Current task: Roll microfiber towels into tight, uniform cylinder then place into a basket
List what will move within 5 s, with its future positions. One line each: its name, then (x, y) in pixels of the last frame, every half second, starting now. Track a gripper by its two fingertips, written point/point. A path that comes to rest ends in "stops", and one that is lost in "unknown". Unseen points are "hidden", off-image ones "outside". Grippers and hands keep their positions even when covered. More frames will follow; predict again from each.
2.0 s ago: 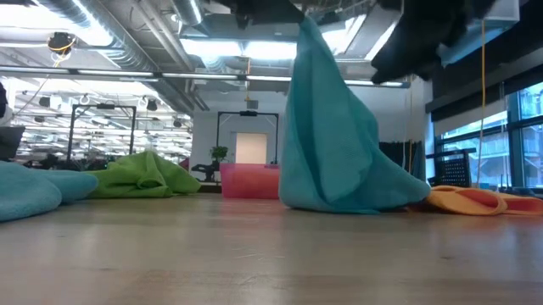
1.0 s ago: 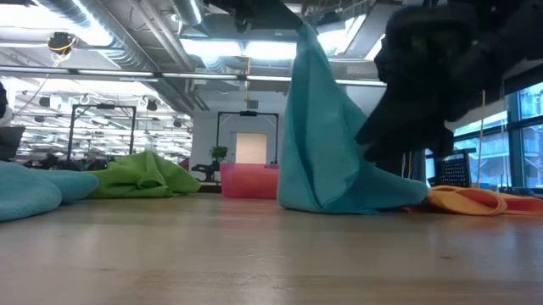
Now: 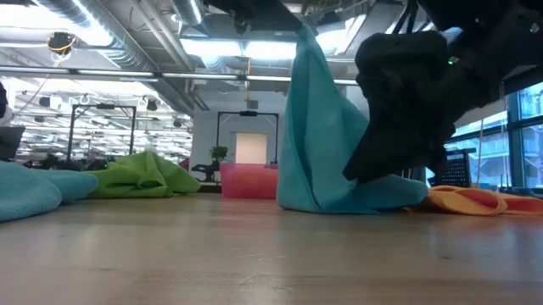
teal microfiber towel: (332, 148) (324, 130) (308, 100) (283, 71) (287, 98) (348, 146) (380, 158) (389, 162) (406, 173) (409, 176) (412, 180)
robot's left gripper: (299, 26)/(299, 26) outside outside outside outside (202, 41)/(202, 41) (250, 62)/(250, 62) (288, 132)/(288, 129) (293, 142)/(292, 139) (334, 161)/(334, 161) (336, 177)/(335, 179)
robot's right gripper: (346, 178)/(349, 181) (383, 79)/(383, 79) outside outside outside (374, 38)/(374, 38) (364, 44)/(364, 44) (377, 14)/(377, 14) (436, 123)/(436, 123) stops

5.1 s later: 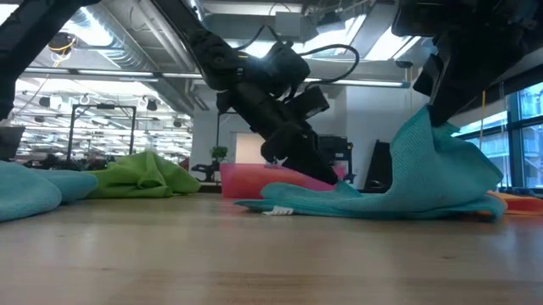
teal microfiber towel: (412, 180) (406, 188) (400, 195) (396, 197) (394, 197) (393, 197) (391, 190) (377, 161) (329, 110) (249, 54) (283, 148)
robot's left gripper: (336, 178)/(335, 180) (343, 185)/(342, 187) (339, 190)/(339, 190) (325, 199)/(325, 199) (326, 199)/(326, 199) (325, 198)/(325, 198) (324, 199)/(324, 199) (309, 119)/(309, 119) outside outside outside
robot's right gripper: (435, 123)/(435, 124) (434, 121)/(434, 122) (438, 150)/(437, 150) (453, 151)/(443, 151) (443, 142)/(430, 152) (430, 158)/(418, 165) (416, 165)/(407, 170) (386, 72)/(386, 72) outside outside (395, 23)/(395, 23)

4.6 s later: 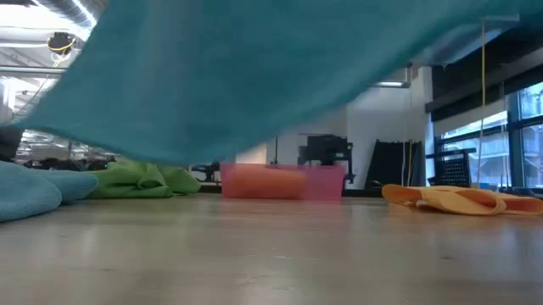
teal microfiber towel: (233, 42) (295, 175) (304, 188) (321, 168) (325, 169) (329, 183) (330, 190) (331, 197) (332, 200) (335, 197) (335, 208)
robot's left gripper: outside (208, 32)/(208, 32) (225, 92)/(225, 92) (229, 89)/(229, 89) (222, 81)/(222, 81) (213, 133)/(213, 133) (204, 161)/(200, 161) (209, 148)/(194, 146) (240, 155)/(235, 158) (227, 186)/(217, 189) (226, 182)/(214, 187)
robot's right gripper: outside (392, 62)/(392, 62) (376, 104)/(376, 104) (370, 77)/(371, 77) (406, 94)/(406, 95) (436, 124)/(436, 124) (450, 124)/(443, 131) (448, 120)/(432, 138) (414, 187)/(411, 189) (435, 189)/(427, 193) (463, 186)/(452, 191)

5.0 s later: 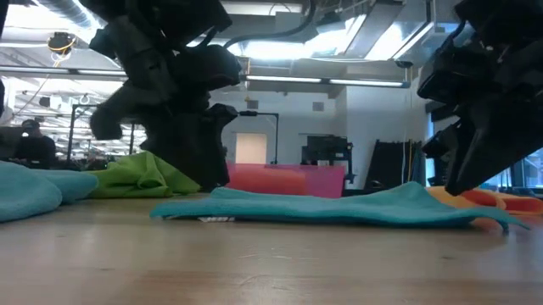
teal microfiber towel: (335, 208) (335, 208) (335, 208) (335, 208) (345, 213) (354, 217) (365, 220) (375, 222) (372, 223) (349, 221) (333, 221)
robot's left gripper: (226, 182)/(214, 187) (251, 161)/(243, 159) (230, 181)/(224, 182) (233, 190)/(228, 192) (222, 204)/(216, 208) (234, 198)/(231, 202) (258, 173)/(256, 175) (317, 139)/(315, 135) (353, 217)/(351, 221) (262, 237)/(247, 243) (240, 194)/(227, 198)
robot's right gripper: (463, 186)/(452, 191) (383, 187)/(381, 188) (421, 196)/(421, 196) (454, 201)/(454, 202) (469, 226)/(468, 227) (467, 251)/(465, 252) (400, 120)/(399, 121) (325, 164)/(325, 164) (304, 191)/(304, 192) (330, 210)/(330, 210) (355, 196)/(356, 196)

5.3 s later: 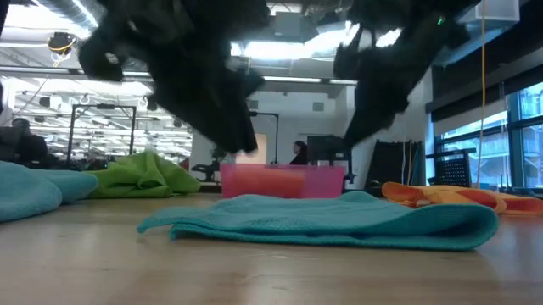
teal microfiber towel: (331, 221) (331, 221) (331, 221) (331, 221) (327, 220) (322, 208) (307, 190) (294, 191) (292, 193) (300, 196) (307, 196)
robot's left gripper: (249, 147)/(236, 147) (235, 10)/outside outside (231, 8)/outside (231, 13)/(222, 0) (211, 71)/(198, 61) (212, 121)/(184, 108) (210, 134)/(172, 124) (209, 157)/(180, 152) (223, 199)/(201, 214) (220, 202)/(210, 209)
robot's right gripper: (344, 146)/(344, 147) (407, 102)/(396, 107) (516, 208)/(435, 185) (513, 260)/(430, 217) (463, 241)/(439, 228) (395, 179)/(394, 179) (363, 155)/(363, 155) (349, 169)/(349, 169) (351, 174)/(351, 174) (358, 181)/(358, 181) (362, 184)/(362, 184)

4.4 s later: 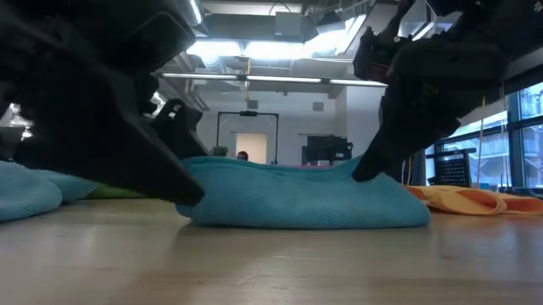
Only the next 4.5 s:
teal microfiber towel: (299, 196) (306, 196) (313, 197) (320, 197) (325, 195) (326, 196) (331, 186) (342, 145) (313, 153) (286, 185)
robot's left gripper: (229, 192)/(202, 201) (221, 201)/(208, 210) (218, 205)/(218, 205) (221, 205)/(221, 205) (225, 205)/(225, 205) (225, 205)/(225, 205) (218, 197)/(218, 197) (199, 96)/(199, 96) (200, 98)/(200, 98) (214, 165)/(214, 165)
robot's right gripper: (356, 179)/(356, 179) (361, 183)/(361, 183) (400, 202)/(394, 204) (438, 144)/(418, 162) (460, 181)/(429, 192) (459, 183)/(446, 184) (474, 183)/(473, 183) outside (467, 89)/(467, 89) (388, 172)/(388, 172)

